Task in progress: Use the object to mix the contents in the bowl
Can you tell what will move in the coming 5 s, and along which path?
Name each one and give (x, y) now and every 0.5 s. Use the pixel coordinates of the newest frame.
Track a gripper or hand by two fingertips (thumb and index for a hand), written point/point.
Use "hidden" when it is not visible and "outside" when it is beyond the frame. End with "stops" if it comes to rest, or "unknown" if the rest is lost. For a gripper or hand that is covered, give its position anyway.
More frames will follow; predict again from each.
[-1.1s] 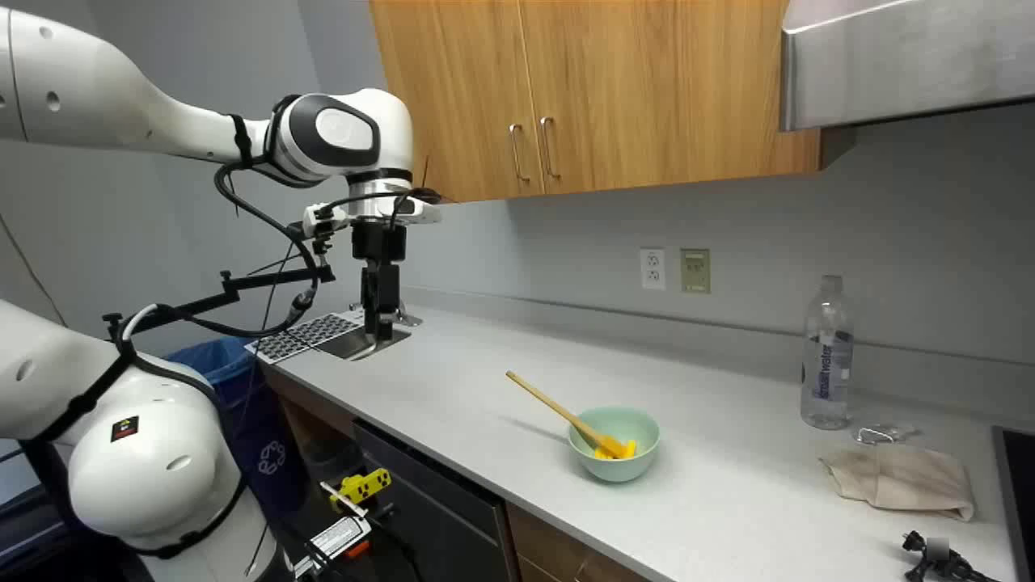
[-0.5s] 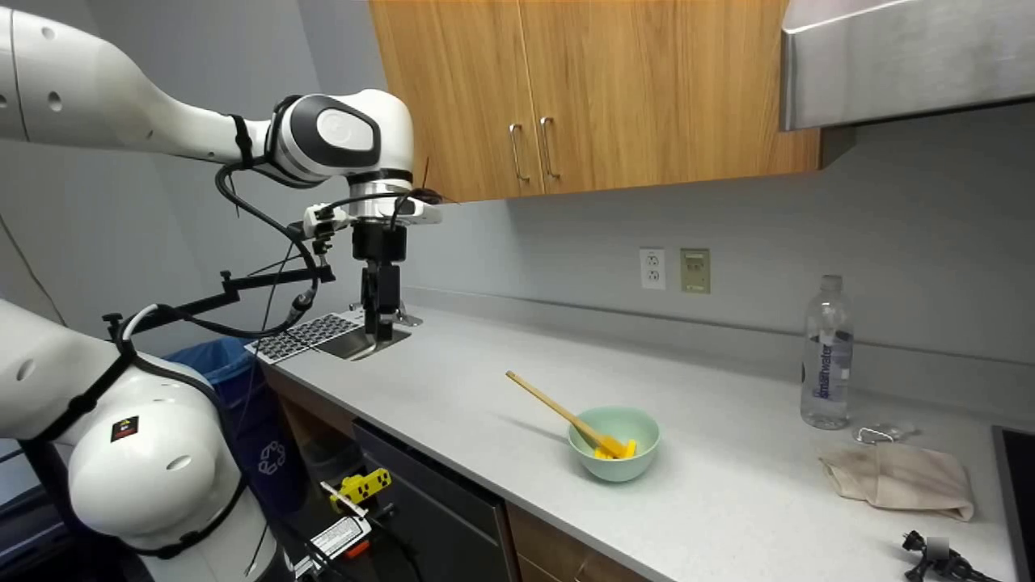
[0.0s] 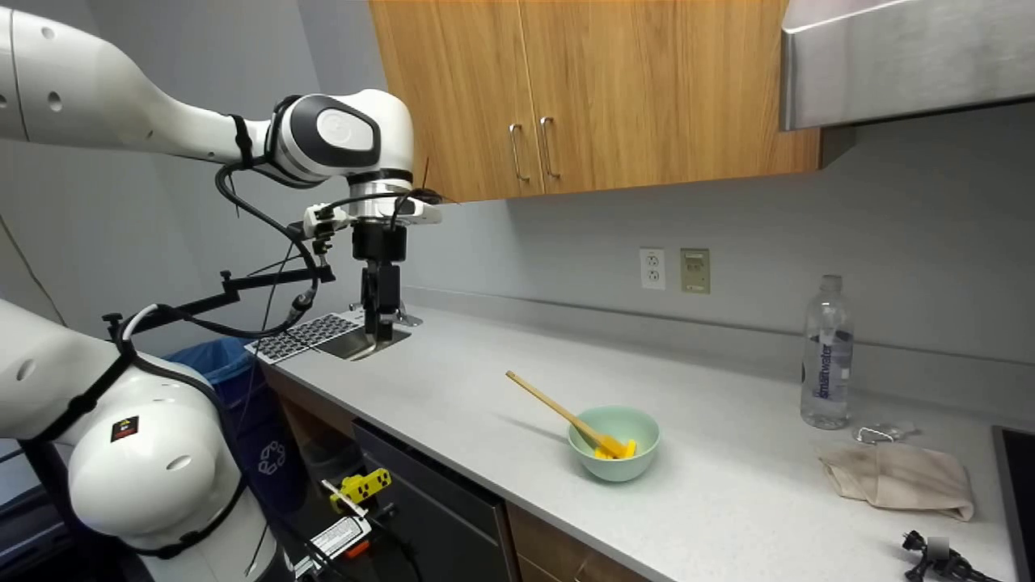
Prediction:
gripper: (386, 338)/(375, 333) (386, 338)/(375, 333) (386, 338)/(375, 333) (386, 338)/(375, 333) (386, 338)/(375, 333) (388, 338)/(377, 333) (404, 338)/(391, 332) (408, 339)/(395, 332) (436, 346)/(429, 330) (459, 343)/(452, 324) (464, 347)/(454, 329)

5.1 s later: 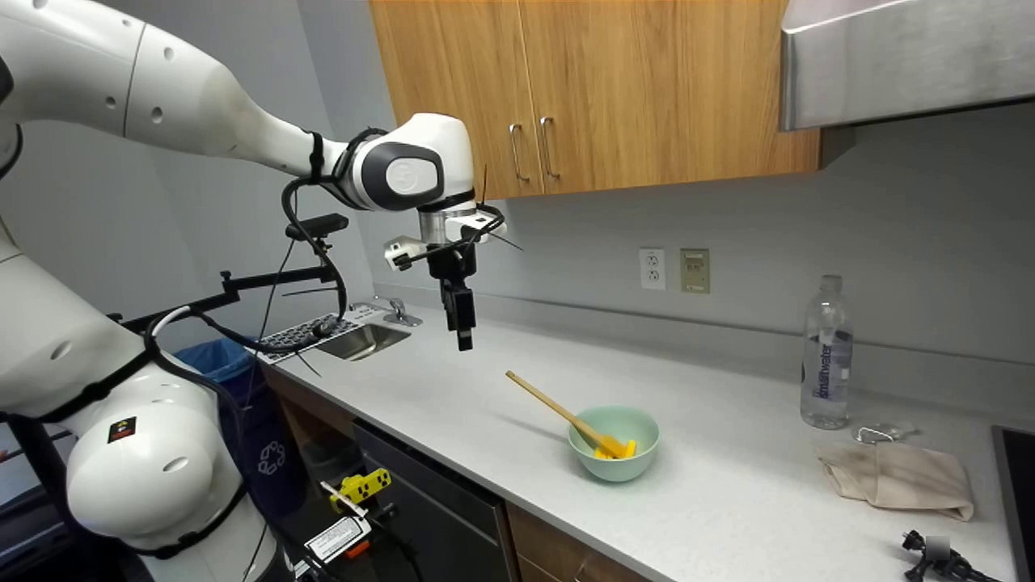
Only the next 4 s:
human hand: outside outside outside (27, 428)/(27, 427) (33, 440)/(28, 434) (28, 465)/(9, 458) (28, 466)/(12, 459) (28, 469)/(16, 461) (39, 490)/(42, 487)
gripper: (468, 348)/(457, 330) (511, 345)/(481, 331) (515, 344)/(480, 332) (526, 352)/(483, 342) (538, 350)/(491, 344) (538, 354)/(489, 350) (543, 365)/(496, 366) stops

